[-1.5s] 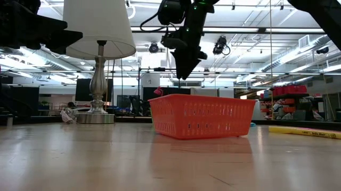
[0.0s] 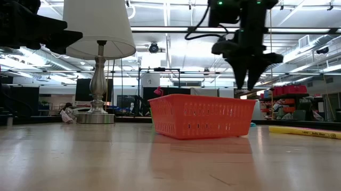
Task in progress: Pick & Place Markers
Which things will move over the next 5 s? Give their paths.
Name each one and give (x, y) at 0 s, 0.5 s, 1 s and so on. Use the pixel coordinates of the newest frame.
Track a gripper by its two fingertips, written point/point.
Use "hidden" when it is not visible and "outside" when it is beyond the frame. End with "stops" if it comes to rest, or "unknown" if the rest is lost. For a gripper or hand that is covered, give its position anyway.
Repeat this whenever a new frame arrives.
pink marker: (314, 131) (314, 131) (314, 131) (314, 131) (315, 131) (316, 132) (316, 132) (316, 122) (307, 104) (294, 91) (281, 85)
yellow marker: (307, 133) (307, 133) (307, 133) (307, 133) (306, 133) (299, 133) (294, 133) stops
right gripper: (239, 89)/(250, 90) (269, 95)/(280, 95) (300, 100)/(311, 101) (313, 109)/(320, 108) (311, 123)/(320, 120) (322, 136)/(328, 131) (323, 136)/(326, 133) (325, 125)/(326, 123) (317, 105)/(317, 104) (305, 93)/(303, 92) (292, 87)/(290, 86)

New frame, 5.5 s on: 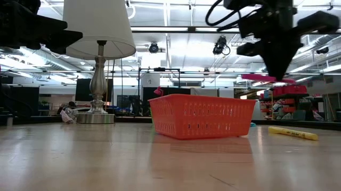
pink marker: (268, 79) (228, 82) (197, 89) (187, 92) hidden hidden hidden hidden hidden hidden hidden
right gripper: (280, 81)/(278, 80) (237, 84)/(235, 83) (206, 90)/(204, 89) (195, 94)/(193, 93) (195, 97)/(193, 96) (194, 101)/(192, 100) (196, 102)/(190, 101) (195, 101)/(189, 100) (190, 101)/(193, 101) (189, 98)/(197, 98) (190, 93)/(201, 94)

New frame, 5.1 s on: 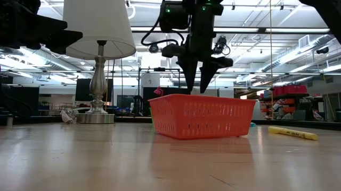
yellow marker: (293, 133) (293, 133) (293, 133) (293, 133) (293, 133) (293, 133) (297, 132) (302, 126) (301, 117) (293, 109) (267, 95)
right gripper: (190, 92)/(202, 93) (192, 89)/(207, 91) (235, 97)/(253, 97) (262, 102)/(282, 103) (276, 118)/(298, 117) (283, 135)/(302, 133) (292, 135)/(299, 133) (298, 128)/(301, 127) (304, 119)/(304, 118) (301, 111)/(299, 109) (274, 96)/(272, 95)

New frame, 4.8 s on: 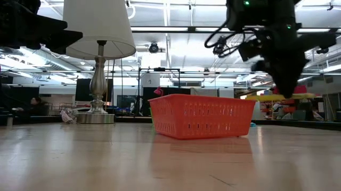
yellow marker: (281, 97) (245, 91) (212, 89) (191, 95) hidden hidden hidden hidden hidden hidden hidden
right gripper: (288, 98)/(286, 97) (253, 92)/(251, 91) (220, 90)/(218, 90) (196, 96)/(194, 96) (191, 99)/(188, 99) (186, 107)/(184, 106) (186, 108)/(181, 107) (185, 107)/(181, 106) (180, 104)/(182, 104) (175, 101)/(183, 102) (167, 97)/(180, 99)

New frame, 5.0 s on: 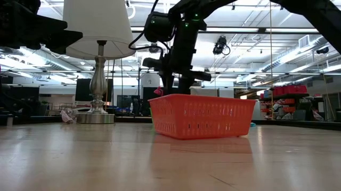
right gripper: (167, 97)/(180, 99) (173, 88)/(185, 90) (199, 81)/(215, 84) (248, 73)/(268, 76) outside outside outside outside outside outside outside

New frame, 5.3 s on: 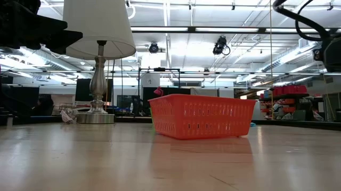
blue marker: hidden (340, 116) (340, 94) (340, 89) (331, 83) (290, 72) (239, 72) (214, 81) (188, 90) (173, 95) hidden
right gripper: outside outside outside outside outside (301, 75)/(297, 73) (248, 75)/(245, 73) (221, 84)/(219, 82) (194, 93)/(193, 91) (177, 101)/(177, 99) (176, 106)/(176, 104)

